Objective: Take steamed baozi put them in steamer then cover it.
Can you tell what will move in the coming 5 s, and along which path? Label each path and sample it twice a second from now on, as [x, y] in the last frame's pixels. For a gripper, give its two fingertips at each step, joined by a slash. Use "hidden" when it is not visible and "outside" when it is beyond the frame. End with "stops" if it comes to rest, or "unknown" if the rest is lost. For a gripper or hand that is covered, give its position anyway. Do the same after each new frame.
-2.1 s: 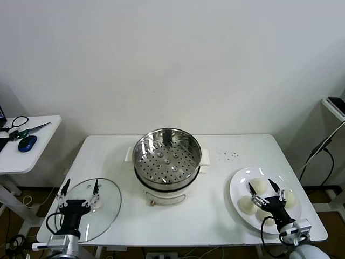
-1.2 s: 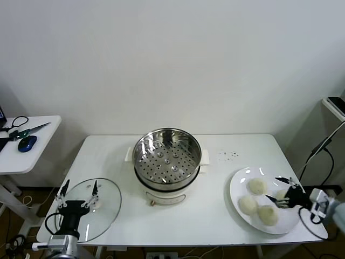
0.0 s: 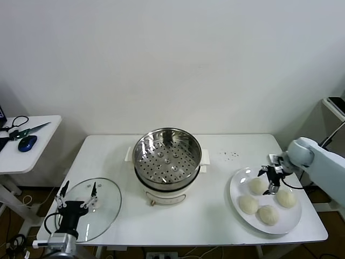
white baozi: [258, 186] [258, 186] [258, 186] [252, 176] [227, 137] [194, 132] [172, 138] [168, 148] stops
robot's left gripper: [68, 181]/[95, 182] [67, 181]/[93, 182] [68, 182]/[94, 183] [68, 182]/[94, 184] [69, 185]/[95, 187] [69, 183]/[95, 185] [67, 186]/[94, 188] stops
robot's right gripper: [258, 176]/[263, 195] [258, 179]/[263, 196] [257, 181]/[262, 196] [245, 163]/[252, 178] [214, 125]/[227, 136] [173, 126]/[191, 130] [160, 144]/[177, 145] [160, 149]/[179, 149] [163, 139]/[182, 141] [196, 124]/[210, 140] [239, 163]/[247, 182]

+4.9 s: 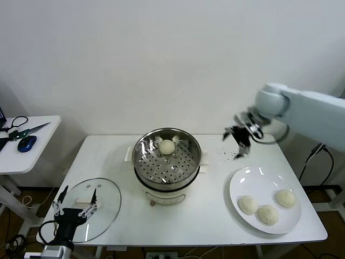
white baozi: [248, 205] [248, 205] [248, 205] [247, 194] [246, 181] [238, 167] [197, 148] [168, 143] [157, 158] [153, 164] [153, 164]
robot's left gripper: [68, 185]/[95, 188] [68, 187]/[95, 190] [68, 189]/[95, 191] [68, 189]/[95, 192] [69, 190]/[96, 192] [73, 187]/[100, 190] [77, 185]/[104, 188] [77, 182]/[104, 186] stops
robot's right gripper: [234, 154]/[243, 173] [249, 186]/[257, 207] [250, 195]/[256, 215] [247, 198]/[253, 215] [249, 191]/[254, 207] [236, 146]/[241, 161] [190, 127]/[194, 142] [158, 143]/[162, 158] [152, 156]/[157, 171] [153, 153]/[158, 170] [180, 137]/[186, 155]

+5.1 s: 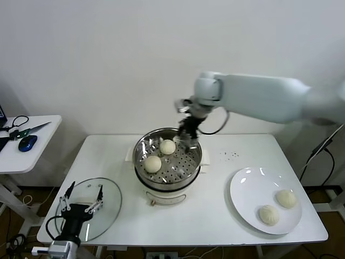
white baozi: [268, 215] [268, 215] [268, 215] [268, 215] [268, 213] [264, 196] [234, 169] [198, 142] [179, 165] [171, 173] [171, 174]
robot's left gripper: [75, 181]/[102, 185] [73, 182]/[100, 186] [73, 185]/[100, 189] [73, 187]/[100, 190] [73, 186]/[100, 190] [73, 187]/[99, 190] [74, 186]/[101, 190] [74, 187]/[100, 191] [71, 190]/[98, 193] stops
robot's right gripper: [191, 137]/[197, 156] [236, 166]/[243, 186] [260, 195]/[269, 216] [266, 204]/[275, 225] [266, 206]/[273, 223] [260, 189]/[270, 205] [228, 142]/[243, 153] [186, 144]/[204, 147] [168, 169]/[186, 168] [163, 177]/[181, 175] [161, 172]/[182, 170]

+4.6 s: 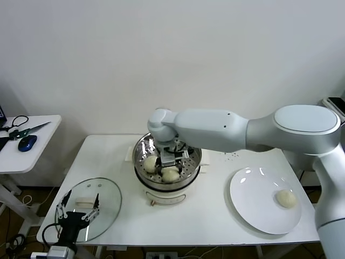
white baozi: [286, 199] [286, 199] [286, 199] [286, 199] [286, 199] [286, 199] [286, 198] [269, 177] [241, 141] [222, 146] [203, 151]
robot's left gripper: [71, 190]/[98, 193] [71, 190]/[98, 193] [72, 188]/[99, 191] [72, 187]/[99, 191] [73, 189]/[100, 193] [73, 191]/[100, 195] [74, 190]/[100, 194] [75, 190]/[102, 194] [82, 187]/[108, 192] [88, 187]/[113, 192] [87, 188]/[112, 193]
robot's right gripper: [162, 177]/[181, 175] [162, 168]/[183, 167] [194, 138]/[212, 151] [248, 162]/[258, 181] [278, 186]/[287, 206] [285, 190]/[293, 210] [285, 192]/[292, 210] [275, 179]/[281, 195] [237, 134]/[241, 148] [197, 129]/[201, 144] [183, 143]/[188, 157]

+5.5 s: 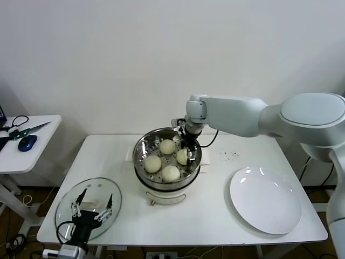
round glass lid: [88, 209] [88, 209] [88, 209] [88, 209] [88, 209] [88, 209] [88, 209] [88, 209] [88, 209] [86, 208] [81, 197]
robot's left gripper: [87, 188]/[112, 193] [84, 187]/[109, 192] [81, 186]/[107, 190] [74, 182]/[100, 187] [68, 182]/[91, 192] [79, 188]/[87, 203] [85, 192]/[87, 207] [84, 186]/[87, 200] [87, 184]/[90, 195] [88, 188]/[89, 191] [82, 181]/[82, 182]
robot's right gripper: [184, 149]/[189, 164] [182, 143]/[188, 160] [182, 131]/[185, 149] [190, 113]/[182, 130] [217, 114]/[201, 126] [239, 134]/[221, 142] [255, 148]/[237, 154] [259, 155]/[241, 160] [259, 158]/[240, 163] stops

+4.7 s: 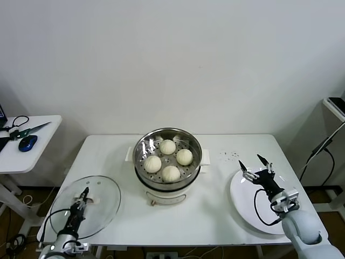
round glass lid: [85, 207] [78, 190] [85, 172] [120, 158] [146, 152] [155, 153] [164, 154] [168, 155] stops
robot's left gripper: [88, 187]/[88, 188] [75, 174]/[76, 175] [83, 150]/[84, 151] [119, 135]/[119, 137] [155, 130]/[155, 131] [167, 131]/[167, 133] [169, 133]/[169, 134] [168, 134]/[169, 136] [169, 136]/[170, 137] [166, 132]/[167, 141] [156, 133]/[159, 149]
robot's right gripper: [258, 158]/[239, 164] [259, 156]/[240, 162] [256, 154]/[238, 161] [259, 157]/[241, 164] [263, 159]/[245, 166] [263, 159]/[245, 166] [263, 160]/[246, 167] [263, 160]/[245, 167] [262, 159]/[244, 167] [263, 159]/[246, 166] [266, 157]/[248, 164]

